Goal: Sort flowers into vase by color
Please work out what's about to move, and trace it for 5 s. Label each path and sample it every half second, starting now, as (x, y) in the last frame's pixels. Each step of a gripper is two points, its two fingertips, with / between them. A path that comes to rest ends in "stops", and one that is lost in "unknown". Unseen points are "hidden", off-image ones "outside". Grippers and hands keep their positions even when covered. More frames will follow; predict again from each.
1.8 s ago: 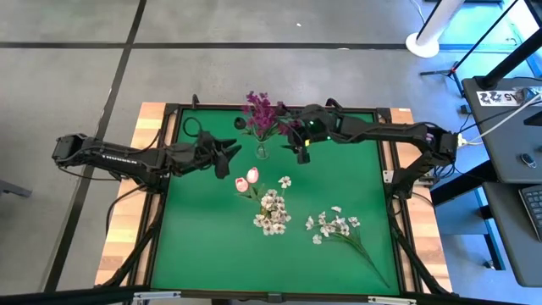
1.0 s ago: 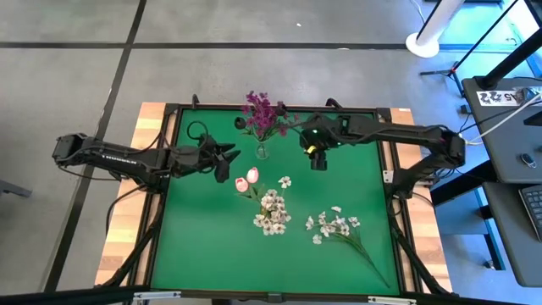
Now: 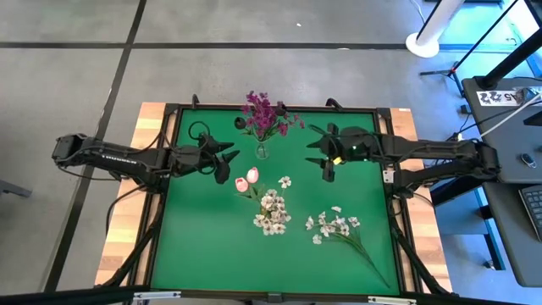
white blossom sprig: (342, 233) (342, 233) (342, 233) (342, 233) (342, 233) (342, 233) (346, 229) (348, 228) (349, 228) stops
robot's left gripper: (235, 145)/(240, 152) (239, 157)/(242, 164) (241, 168)/(243, 177) (243, 172)/(245, 180) (243, 175)/(245, 183) (244, 169)/(246, 177) (246, 170)/(249, 178) (249, 171)/(251, 180) (249, 172)/(252, 180) (249, 176)/(251, 184) (249, 176)/(251, 185)
robot's right gripper: (305, 158)/(307, 147) (313, 169)/(314, 158) (323, 196)/(324, 186) (346, 212)/(349, 204) (356, 233)/(360, 224) (352, 249)/(356, 239) (353, 242)/(359, 234) (359, 243)/(364, 234) (356, 237)/(362, 228) (358, 242)/(365, 234) (359, 239)/(366, 231)

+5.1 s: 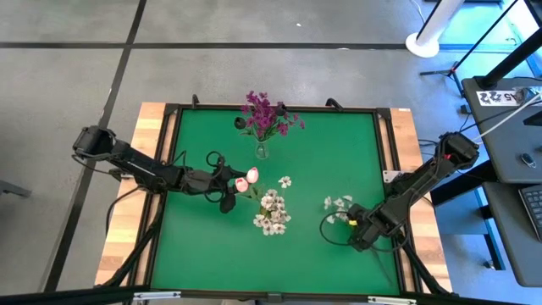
white blossom sprig: (352, 224) (347, 226) (342, 202) (351, 172) (346, 159) (316, 163) (298, 158) (290, 136) (293, 135) (303, 159) (314, 184)
robot's left gripper: (249, 176)/(251, 185) (249, 176)/(251, 185) (251, 179)/(252, 188) (248, 174)/(249, 183) (242, 168)/(243, 178) (242, 168)/(243, 178) (240, 162)/(242, 172) (236, 143)/(240, 152) (238, 142)/(240, 150) (238, 144)/(239, 153) (241, 158)/(241, 167)
robot's right gripper: (358, 238)/(365, 230) (356, 232)/(357, 231) (346, 214)/(346, 214) (347, 165)/(347, 165) (348, 154)/(349, 154) (311, 172)/(311, 172) (295, 153)/(295, 153) (286, 130)/(286, 130) (283, 126)/(283, 125) (298, 132)/(298, 131) (313, 175)/(313, 174)

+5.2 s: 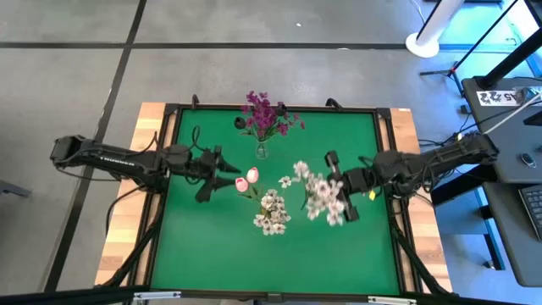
white blossom sprig: (318, 193) (306, 217) (309, 218) (279, 213) (276, 213) (274, 214) (280, 218) (285, 211) (289, 211) stops
pink tulips: (250, 186) (250, 186) (250, 186) (250, 186) (253, 187) (256, 188) (261, 184) (267, 183) stops
robot's left gripper: (241, 171)/(239, 180) (235, 196)/(232, 206) (241, 203)/(239, 213) (247, 207)/(246, 217) (249, 205)/(248, 215) (249, 205)/(248, 215) (249, 205)/(247, 215) (250, 202)/(249, 211) (248, 200)/(247, 210) (237, 185)/(237, 196) (229, 152)/(229, 162)
robot's right gripper: (310, 194)/(310, 194) (297, 214)/(297, 214) (296, 213)/(296, 213) (278, 207)/(278, 206) (275, 209)/(275, 209) (273, 212)/(272, 211) (280, 220)/(277, 203) (287, 220)/(284, 199) (294, 216)/(293, 195) (310, 187)/(315, 167) (317, 175)/(319, 156)

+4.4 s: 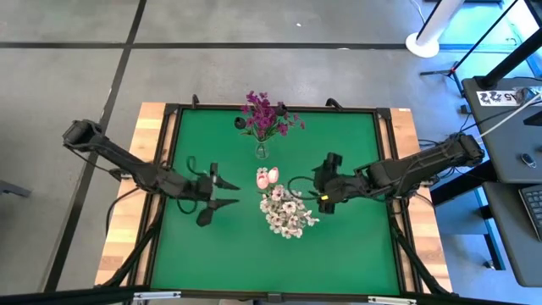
robot's left gripper: (241, 192)/(240, 202) (229, 157)/(228, 168) (227, 132)/(227, 141) (208, 128)/(209, 138) (211, 143)/(211, 152) (214, 149)/(214, 154) (216, 153)/(216, 153) (218, 166)/(218, 166) (219, 172)/(219, 172) stops
robot's right gripper: (308, 192)/(312, 173) (315, 176)/(320, 157) (323, 165)/(323, 147) (355, 154)/(357, 137) (344, 156)/(348, 143) (342, 156)/(342, 155) stops

